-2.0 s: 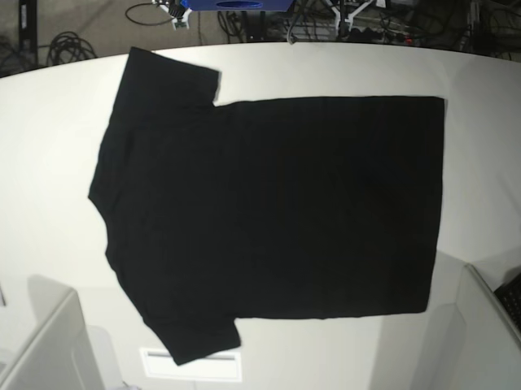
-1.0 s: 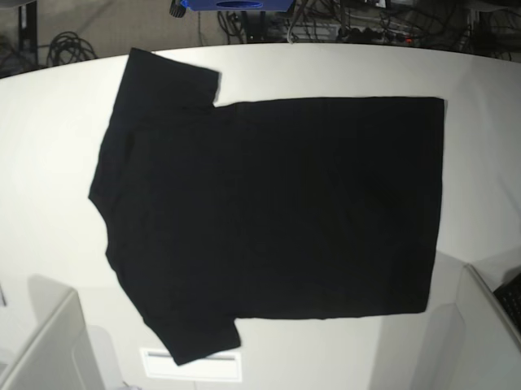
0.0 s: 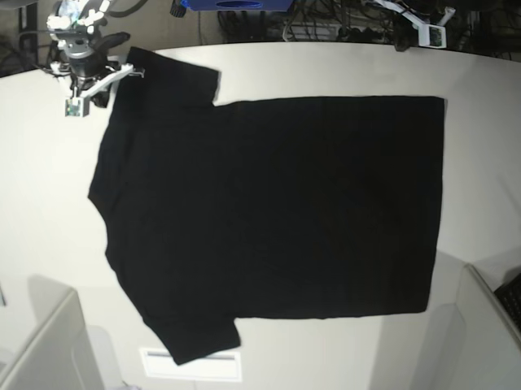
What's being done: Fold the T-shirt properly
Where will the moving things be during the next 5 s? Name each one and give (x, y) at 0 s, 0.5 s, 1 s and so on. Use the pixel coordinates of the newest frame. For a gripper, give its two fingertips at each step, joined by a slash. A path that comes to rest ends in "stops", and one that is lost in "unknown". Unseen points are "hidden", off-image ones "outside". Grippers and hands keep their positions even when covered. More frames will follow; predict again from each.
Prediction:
black T-shirt: (257, 205) (257, 205) (257, 205) (257, 205) (257, 205) (257, 205) (257, 205) (264, 195) (266, 198) (269, 216) (271, 232)
robot's left gripper: (397, 51)/(397, 51) (466, 84)/(457, 86) (489, 84)/(466, 93) (480, 93)/(462, 104) (465, 97)/(451, 112) (448, 104)/(434, 118) (427, 114)/(425, 116) (435, 99)/(434, 99) (439, 125)/(439, 125) (446, 162)/(446, 162) (450, 177)/(450, 178)
robot's right gripper: (99, 109)/(98, 109) (95, 133)/(81, 117) (125, 121)/(112, 105) (133, 108)/(125, 101) (130, 98)/(130, 98) (131, 99)/(130, 98) (130, 99)/(130, 98) (118, 89)/(118, 89) (117, 133)/(117, 133) (124, 182)/(124, 182) (120, 214)/(120, 213)

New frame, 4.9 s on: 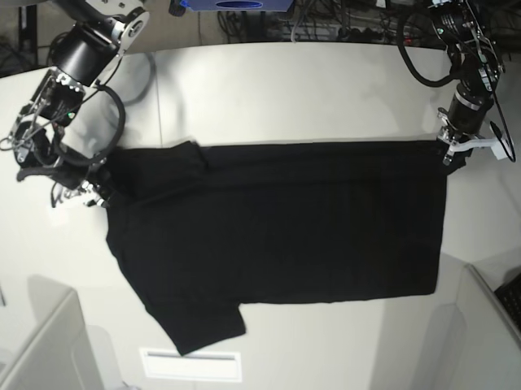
black T-shirt: (271, 231) (272, 235) (270, 235) (270, 235) (270, 235) (270, 235) (270, 234) (270, 229) (272, 197) (274, 170) (276, 161)
robot's left gripper: (449, 174)/(449, 174) (441, 196)/(441, 196) (444, 201)/(443, 202) (462, 180)/(443, 212) (449, 136)/(443, 166) (452, 152)/(442, 179) (445, 157)/(443, 164) (444, 157)/(443, 158) (456, 125)/(455, 126) (461, 98)/(460, 99) (466, 91)/(465, 92)
robot's right gripper: (122, 208)/(122, 208) (136, 227)/(136, 226) (133, 227)/(130, 221) (80, 219)/(73, 202) (96, 155)/(93, 136) (93, 156)/(93, 138) (96, 179)/(99, 160) (98, 172)/(98, 171) (95, 133)/(95, 131) (92, 108)/(91, 107) (101, 92)/(100, 91)

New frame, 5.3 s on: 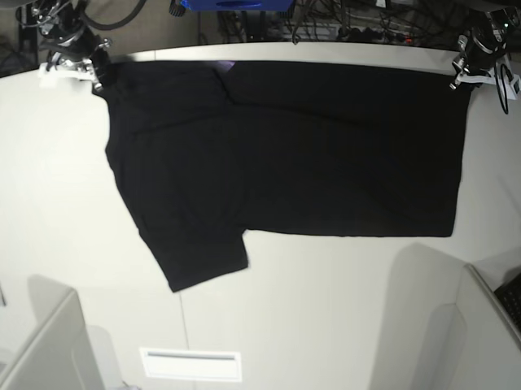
robot's left gripper: (466, 92)/(465, 93) (496, 69)/(476, 94) outside/(515, 99) (476, 106)/(476, 106) (478, 106)/(478, 106) (478, 109)/(478, 109) (478, 110)/(478, 110) (509, 170)/(491, 190) (473, 221)/(449, 236) (459, 230)/(433, 242) (446, 236)/(432, 241)
robot's right gripper: (101, 87)/(101, 86) (73, 81)/(71, 65) (90, 192)/(83, 177) (125, 261)/(109, 241) (152, 266)/(129, 254) (168, 259)/(149, 251) (156, 254)/(155, 254) (157, 262)/(156, 262) stops

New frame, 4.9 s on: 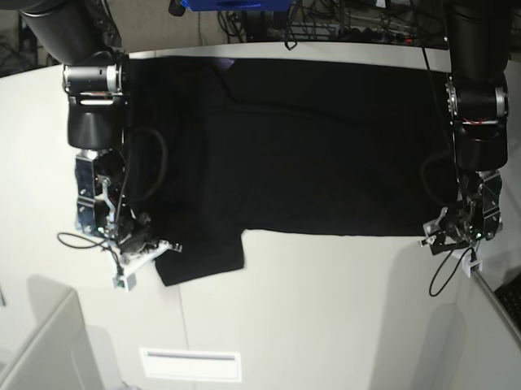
black T-shirt: (276, 156) (276, 156) (274, 154) (272, 145) (270, 130) (272, 125) (275, 118) (276, 113) stops
robot's left gripper: (453, 232)/(430, 242) (439, 240)/(437, 240) (439, 230)/(437, 231) (453, 217)/(452, 217) (448, 185)/(447, 186) (454, 170)/(453, 171) (461, 169)/(459, 170) (457, 150)/(455, 150) (456, 139)/(455, 139) (457, 131)/(456, 131) (492, 152)/(451, 156)
robot's right gripper: (157, 261)/(156, 260) (157, 261)/(156, 260) (146, 259)/(146, 259) (138, 240)/(137, 240) (122, 219)/(121, 219) (122, 193)/(121, 192) (124, 159)/(123, 159) (123, 136)/(122, 136) (124, 125)/(123, 124) (125, 116)/(124, 116) (115, 118)/(101, 113)

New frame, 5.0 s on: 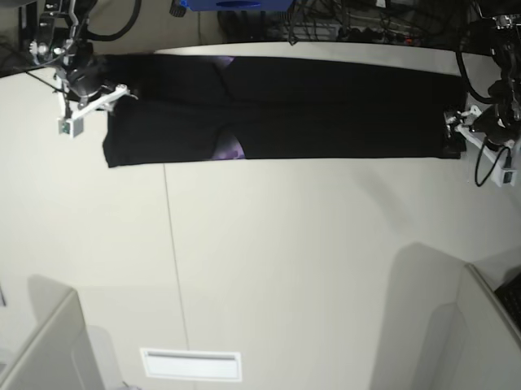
black T-shirt: (277, 110) (277, 110) (277, 110) (276, 110) (275, 110) (287, 111) (256, 110) (234, 111) (231, 111) (222, 111) (220, 110)
robot's left gripper: (485, 149)/(446, 151) (500, 109)/(467, 112) (475, 113)/(444, 115) (472, 119)/(443, 122) (443, 127)/(440, 127) (452, 146)/(448, 145) (352, 126)/(348, 124) (324, 138)/(320, 136) (325, 143)/(321, 142) (281, 152)/(277, 151) (268, 140)/(264, 138)
robot's right gripper: (120, 118)/(105, 114) (114, 136)/(99, 132) (132, 139)/(117, 136) (138, 138)/(122, 135) (138, 138)/(122, 134) (138, 140)/(122, 136) (137, 144)/(121, 141) (137, 144)/(121, 141) (134, 150)/(119, 147) (128, 154)/(112, 150) (128, 154)/(113, 150)

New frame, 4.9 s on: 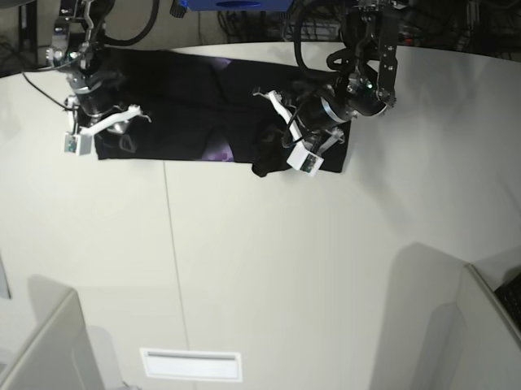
black T-shirt: (220, 110) (220, 110) (220, 110) (220, 110) (220, 110) (220, 110) (220, 110) (220, 110) (251, 117) (280, 121) (287, 122)
robot's left gripper: (264, 141)/(260, 140) (259, 128)/(255, 126) (261, 125)/(258, 123) (262, 139)/(258, 137) (262, 135)/(259, 134) (273, 143)/(235, 128) (287, 159)/(269, 151) (291, 134)/(290, 134) (333, 132)/(332, 131) (360, 138)/(360, 138) (395, 154)/(395, 154)
robot's right gripper: (128, 154)/(113, 150) (128, 154)/(113, 150) (128, 154)/(113, 150) (128, 154)/(113, 149) (129, 154)/(113, 150) (129, 154)/(113, 150) (128, 153)/(113, 148) (114, 153)/(100, 148) (131, 135)/(117, 129) (165, 172)/(143, 165) (152, 161)/(133, 152)

